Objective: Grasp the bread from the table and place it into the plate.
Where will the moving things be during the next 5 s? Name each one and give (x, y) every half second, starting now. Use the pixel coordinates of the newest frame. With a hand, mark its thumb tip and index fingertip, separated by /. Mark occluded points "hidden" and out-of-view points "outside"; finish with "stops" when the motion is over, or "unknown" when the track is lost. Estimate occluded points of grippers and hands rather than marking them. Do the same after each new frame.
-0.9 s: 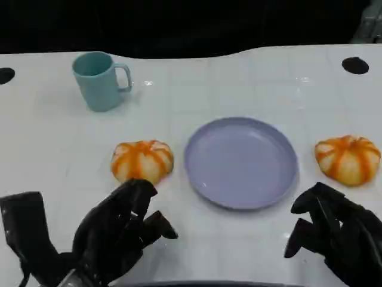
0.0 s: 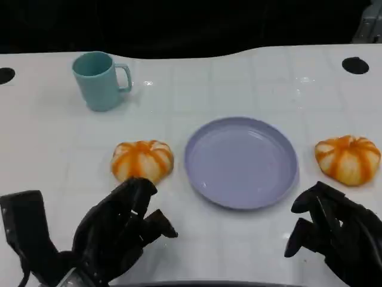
orange striped bread roll: (143, 162) (143, 162) (143, 162) (143, 162) (143, 162) (143, 162) (144, 163) (145, 161) (157, 139) (194, 118) (231, 127)
left robot hand: (175, 235)/(155, 191) (171, 196)/(161, 154) (155, 191)/(158, 130) (151, 185)/(160, 131) (149, 181)/(159, 136) (150, 179)/(155, 142) (151, 178)/(159, 144) (152, 176)/(161, 143) (165, 154)/(169, 122) (203, 134)/(205, 103) (238, 142)/(244, 111)

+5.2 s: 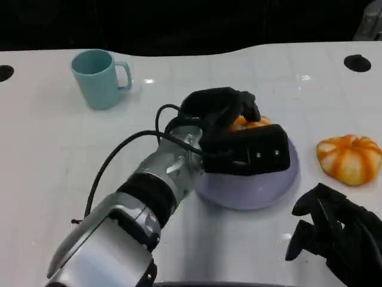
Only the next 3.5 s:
orange striped bread roll: (243, 137) (242, 146) (241, 155) (234, 166) stops
purple plate: (241, 163) (243, 162) (245, 160) (246, 157) stops
left robot hand: (248, 152)/(258, 120) (248, 158)/(258, 124) (248, 164)/(258, 128) (249, 140)/(256, 105) (249, 110)/(251, 73) (226, 116)/(223, 74) (198, 152)/(186, 108) (184, 199)/(164, 156)

